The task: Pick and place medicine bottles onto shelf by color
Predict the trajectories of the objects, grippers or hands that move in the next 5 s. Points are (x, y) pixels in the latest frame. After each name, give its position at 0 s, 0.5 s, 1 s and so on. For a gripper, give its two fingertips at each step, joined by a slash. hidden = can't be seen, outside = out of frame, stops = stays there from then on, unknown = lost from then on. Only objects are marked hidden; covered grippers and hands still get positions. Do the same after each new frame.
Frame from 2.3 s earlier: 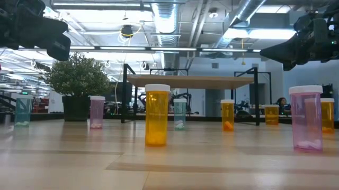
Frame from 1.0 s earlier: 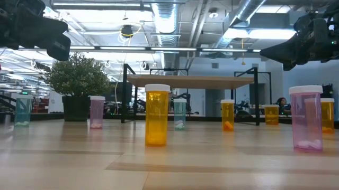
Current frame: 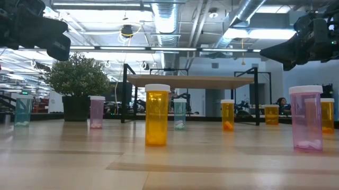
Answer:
robot's left gripper: (65, 28)/(65, 28) (65, 28)/(65, 28) (65, 28)/(65, 28) (65, 28)/(65, 28) (65, 28)/(65, 28) (65, 28)/(65, 28) (65, 28)/(65, 28) (65, 28)/(65, 28) (65, 28)/(65, 28) (68, 29)/(68, 29) (78, 22)/(78, 22)

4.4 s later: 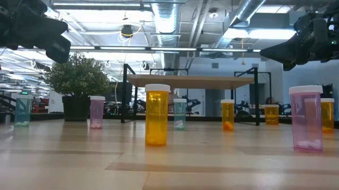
teal pill bottle: (23, 111) (23, 111) (23, 111) (23, 111) (23, 111) (23, 111) (23, 111) (23, 111) (23, 111) (26, 109) (57, 80)
robot's left gripper: (66, 28)/(66, 28) (78, 23)/(78, 23) (80, 33)/(80, 33) (82, 26)/(82, 26) (56, 70)/(55, 65) (33, 85)/(27, 79) (27, 93)/(18, 88) (24, 102)/(17, 103) (23, 102)/(18, 103) (25, 101)/(22, 101) (55, 74)/(54, 71)

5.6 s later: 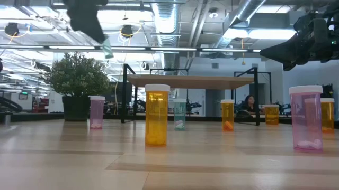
teal pill bottle: (106, 47) (128, 51) (147, 59) (147, 69) (146, 71) (147, 73) (147, 73) (148, 73) (150, 74) stops
robot's left gripper: (103, 43)/(104, 41) (127, 48)/(129, 47) (146, 58)/(148, 57) (143, 66)/(145, 65) (144, 68)/(146, 67) (144, 69)/(146, 69) (144, 69)/(146, 69) (145, 69)/(147, 69) (147, 75)/(149, 74) (144, 76)/(146, 75) (140, 72)/(142, 72)

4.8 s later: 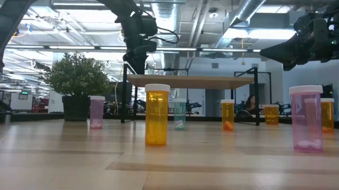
robot's left gripper: (140, 76)/(142, 76) (140, 57)/(142, 56) (141, 27)/(142, 25) (134, 14)/(134, 14) outside outside outside outside outside outside outside
robot's right gripper: (262, 55)/(261, 56) (262, 55)/(261, 56) (262, 55)/(261, 56) (262, 55)/(261, 56) (262, 55)/(261, 56) (262, 55)/(261, 56) (262, 55)/(261, 56) (262, 55)/(261, 56) (261, 53)/(261, 54) (265, 24)/(264, 25) (267, 20)/(268, 23)

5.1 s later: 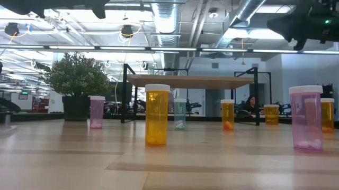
short amber pill bottle: (272, 115) (272, 115) (272, 115) (272, 115) (272, 115) (272, 115) (273, 114) (278, 115) (284, 118) stops
robot's right gripper: (267, 23)/(268, 27) (266, 26)/(270, 31) (262, 50)/(271, 52) (268, 76)/(280, 78) (270, 85)/(282, 87) (268, 91)/(280, 94) (263, 102)/(275, 104) (265, 109)/(277, 110) (260, 105)/(272, 106) (272, 95)/(283, 94) (268, 72)/(279, 73)

